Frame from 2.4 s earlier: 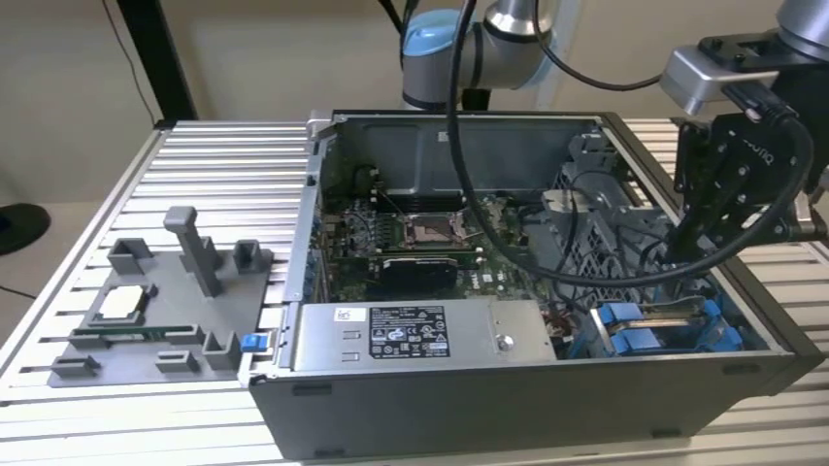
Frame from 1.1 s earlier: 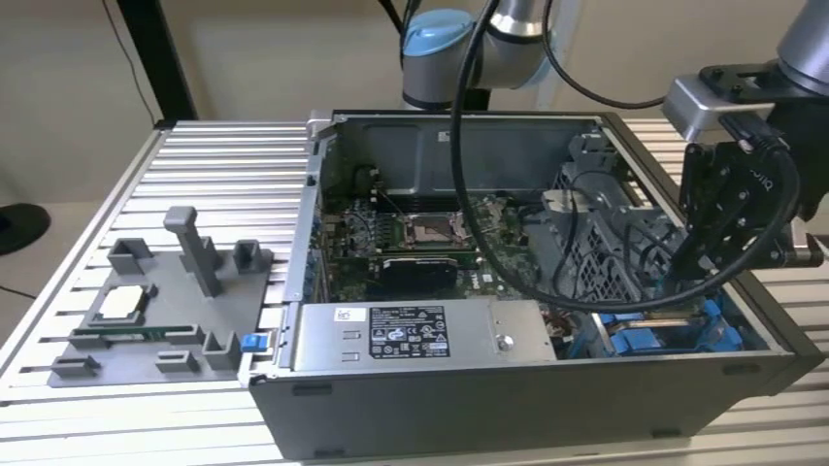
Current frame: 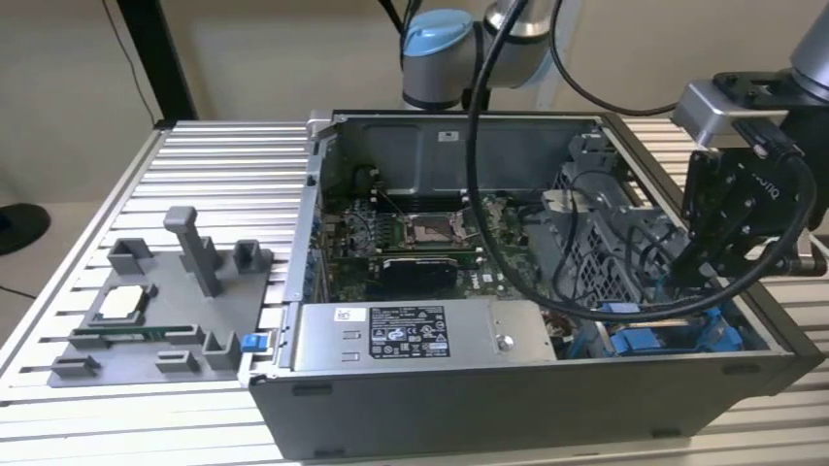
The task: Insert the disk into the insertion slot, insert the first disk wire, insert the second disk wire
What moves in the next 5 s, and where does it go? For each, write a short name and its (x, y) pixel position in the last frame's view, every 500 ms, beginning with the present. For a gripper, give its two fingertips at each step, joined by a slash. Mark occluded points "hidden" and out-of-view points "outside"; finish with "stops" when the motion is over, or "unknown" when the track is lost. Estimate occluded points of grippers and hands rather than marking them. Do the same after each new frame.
gripper: (687, 274)/(687, 274) (693, 277)/(693, 277) (700, 278)/(700, 278) (701, 278)/(701, 278) (701, 279)/(701, 279) (700, 280)/(700, 280) (697, 283)/(697, 283) (694, 287)/(694, 287) stops

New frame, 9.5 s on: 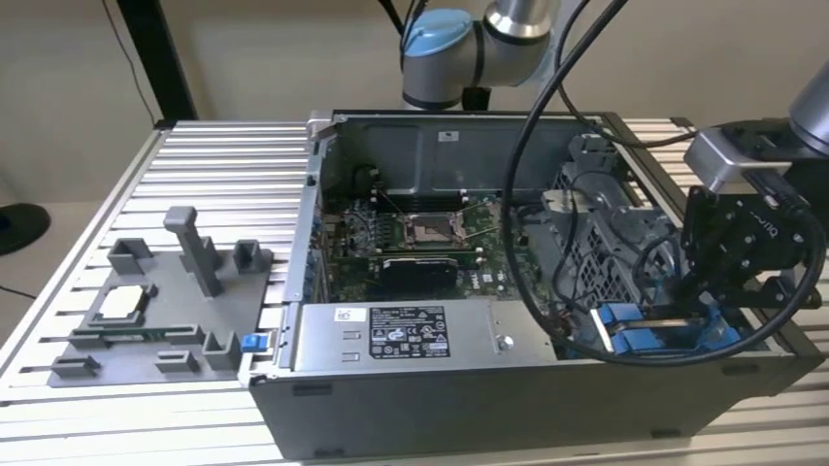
gripper: (684, 304)/(684, 304) (670, 260)/(718, 336) (674, 253)/(723, 329) (679, 244)/(730, 320) (684, 234)/(737, 311) (698, 232)/(753, 308) (704, 230)/(761, 306) (701, 225)/(754, 301) (698, 221)/(747, 298) stops

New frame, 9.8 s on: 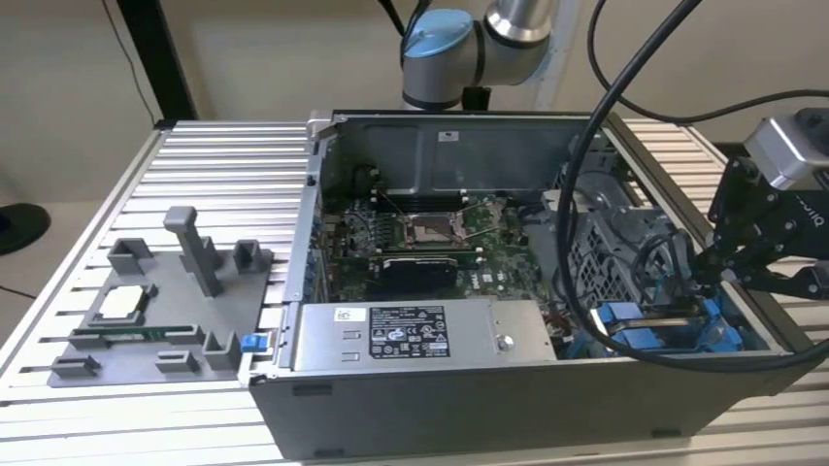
black disk cable: (668, 258) (668, 258) (668, 257) (668, 255) (668, 253) (667, 251) (666, 249) (663, 247) (658, 246) (653, 246) (650, 246)
gripper: (693, 225)/(733, 307) (692, 226)/(733, 307) (692, 226)/(733, 307) (702, 270)/(702, 270) (705, 265)/(705, 265) (705, 261)/(705, 261) (702, 258)/(702, 258) (695, 257)/(695, 257) (686, 258)/(686, 258) (679, 258)/(679, 258) (677, 257)/(677, 257)

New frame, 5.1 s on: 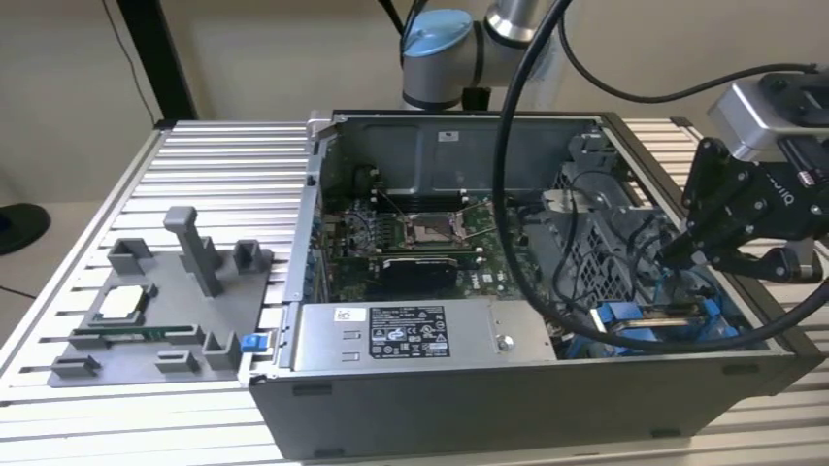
gripper: (676, 258)/(676, 258) (677, 260)/(677, 260) (678, 264)/(678, 264) (676, 265)/(676, 265) (676, 265)/(676, 265) (675, 265)/(675, 265) (675, 265)/(675, 265) (674, 266)/(674, 266) (673, 269)/(673, 269) (676, 276)/(676, 276) (680, 284)/(680, 284)

